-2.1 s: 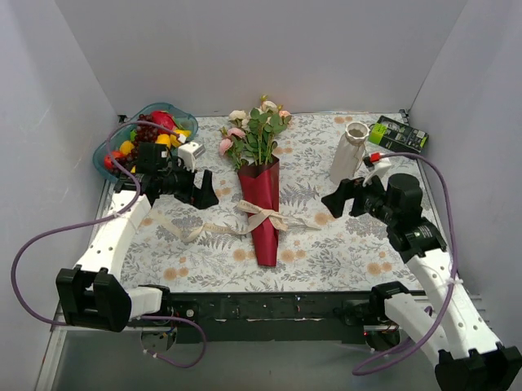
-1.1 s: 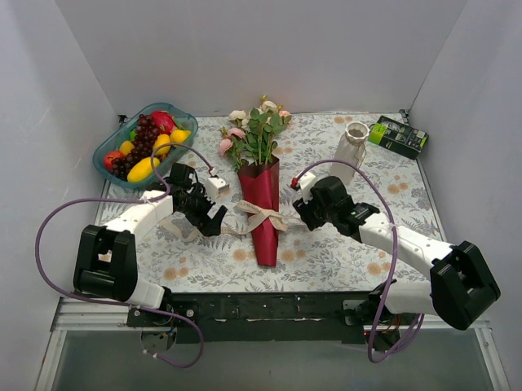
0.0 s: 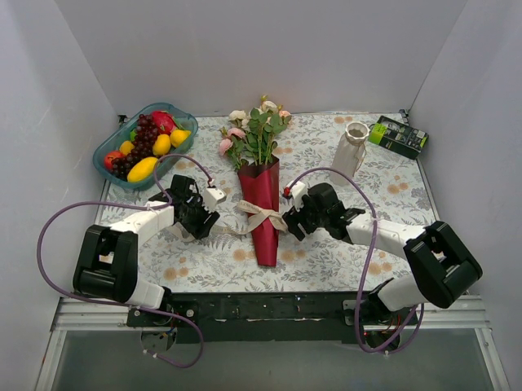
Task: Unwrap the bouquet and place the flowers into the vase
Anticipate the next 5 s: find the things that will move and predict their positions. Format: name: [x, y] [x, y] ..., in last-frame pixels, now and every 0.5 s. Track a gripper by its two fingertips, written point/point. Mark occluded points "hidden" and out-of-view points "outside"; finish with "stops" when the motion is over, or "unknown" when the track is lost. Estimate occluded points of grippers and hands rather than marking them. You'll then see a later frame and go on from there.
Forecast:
cream ribbon: [233, 222] [236, 220] [243, 210] [235, 216] [233, 222] stops
robot's left gripper: [199, 224]/[207, 234] [201, 227]/[201, 228] [186, 195]/[187, 196] [127, 189]/[128, 189] [109, 184]/[139, 187] [197, 175]/[217, 188] [230, 195]/[245, 205] [240, 183]/[252, 195] [245, 189]/[254, 198] [250, 190]/[251, 192] [252, 190]/[252, 190]
robot's right gripper: [289, 229]/[302, 214] [297, 220]/[297, 220] [317, 203]/[317, 203] [357, 194]/[357, 194] [365, 195]/[399, 193] [344, 186]/[377, 179] [336, 189]/[367, 179] [329, 193]/[359, 180] stops

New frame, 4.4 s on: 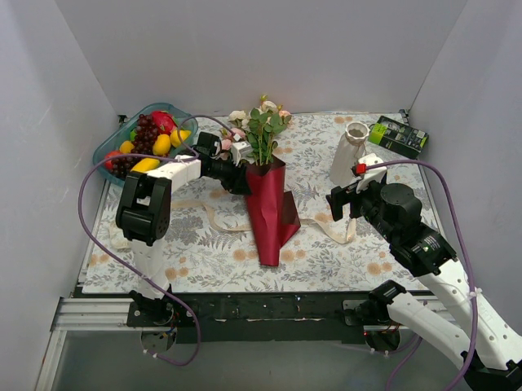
dark red wrapping paper: [269, 208] [269, 209] [266, 205] [265, 201] [281, 205] [285, 205] stops
robot's left gripper: [249, 190]/[252, 193] [251, 192]/[251, 192] [255, 175]/[255, 175] [276, 165]/[281, 172] [252, 170]/[267, 182] [254, 156]/[268, 168] [271, 160]/[282, 173] [278, 167]/[283, 174] [276, 162]/[285, 174] [273, 178]/[275, 179] [273, 173]/[273, 173]

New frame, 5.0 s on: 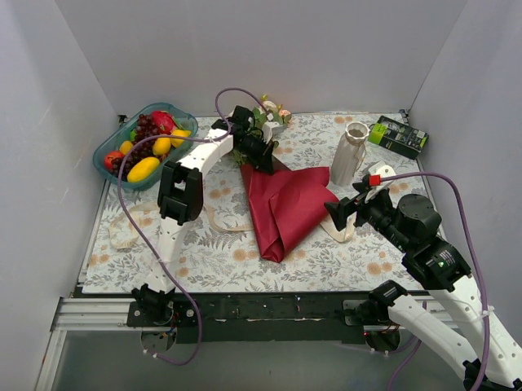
dark red wrapping paper: [286, 204] [272, 204] [277, 211] [276, 210] stops
robot's left gripper: [273, 172]/[273, 173] [251, 164]/[251, 164] [239, 175]/[239, 176] [230, 182]/[231, 183] [228, 188]/[228, 189] [227, 189]/[227, 190] [223, 186]/[223, 187] [222, 184]/[222, 185] [221, 185]/[221, 186] stops
robot's right gripper: [324, 202]/[351, 184] [323, 202]/[350, 185] [324, 200]/[351, 184] [301, 199]/[325, 184] [284, 176]/[297, 157] [276, 178]/[285, 158] [274, 178]/[280, 157] [270, 169]/[275, 146] [266, 161]/[273, 141] [266, 166]/[271, 147] [267, 166]/[273, 148]

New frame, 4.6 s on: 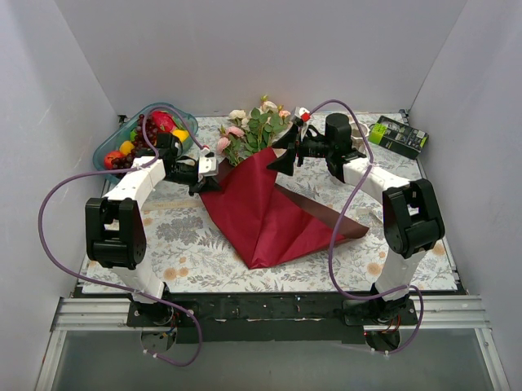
dark red wrapping paper: [272, 211] [273, 212] [273, 212] [273, 212] [269, 214] [261, 219] [248, 222] stops
robot's left gripper: [221, 188]/[221, 189] [221, 189]/[221, 190] [220, 189]/[220, 190] [219, 170]/[221, 196] [158, 124]/[170, 138] [138, 130]/[157, 137] [132, 136]/[152, 137] [132, 138]/[152, 138] [155, 158]/[174, 162] [157, 169]/[176, 174] [156, 169]/[175, 175]
robot's right gripper: [267, 165]/[272, 146] [266, 167]/[272, 149] [267, 160]/[267, 160] [268, 157]/[268, 157] [227, 171]/[227, 171] [180, 223]/[181, 216] [160, 236]/[170, 209] [214, 186]/[231, 165] [260, 196]/[278, 186] [258, 194]/[273, 185] [258, 192]/[269, 185]

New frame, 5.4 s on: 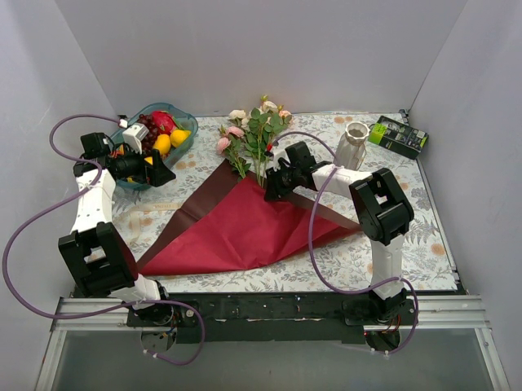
dark red wrapping paper: [248, 225] [248, 223] [246, 226] [244, 229] [248, 239] [251, 259] [250, 264] stops
pink rose stem: [241, 167] [241, 167] [241, 167] [241, 167] [241, 167] [241, 167] [241, 167] [241, 167] [241, 167] [237, 158] [244, 95]
robot's left gripper: [156, 169]/[175, 175] [155, 167]/[175, 175] [155, 167]/[175, 174] [158, 165]/[178, 174] [161, 166]/[181, 176] [163, 170]/[182, 183] [162, 181]/[182, 190] [158, 181]/[179, 189] [156, 181]/[178, 189] [157, 183]/[178, 191] [156, 178]/[178, 186]
robot's right gripper: [264, 198]/[267, 196] [264, 192]/[264, 192] [252, 184]/[252, 184] [259, 249]/[267, 224] [273, 243]/[278, 209] [246, 176]/[264, 164] [250, 195]/[264, 185] [239, 185]/[251, 176] [241, 183]/[250, 178] [244, 181]/[244, 181] [248, 98]/[248, 98]

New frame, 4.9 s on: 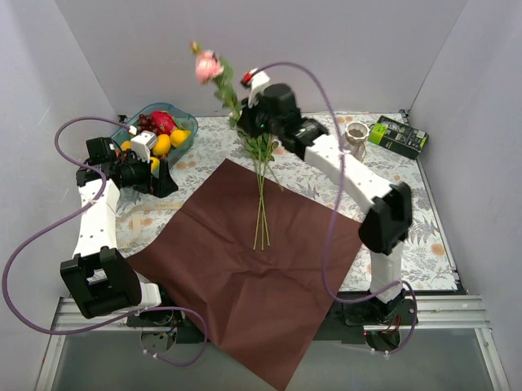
pink rose stem: [230, 101] [330, 57] [377, 42] [377, 51] [362, 88] [359, 98] stops
robot's right gripper: [240, 120]/[240, 120] [346, 51]/[346, 51] [377, 50]/[377, 50] [367, 74]/[367, 74] [355, 94]/[375, 92] [325, 117]/[356, 109] [255, 156]/[276, 146] [247, 169]/[263, 163] [253, 172]/[266, 168] [257, 167]/[267, 164] [258, 165]/[264, 163]

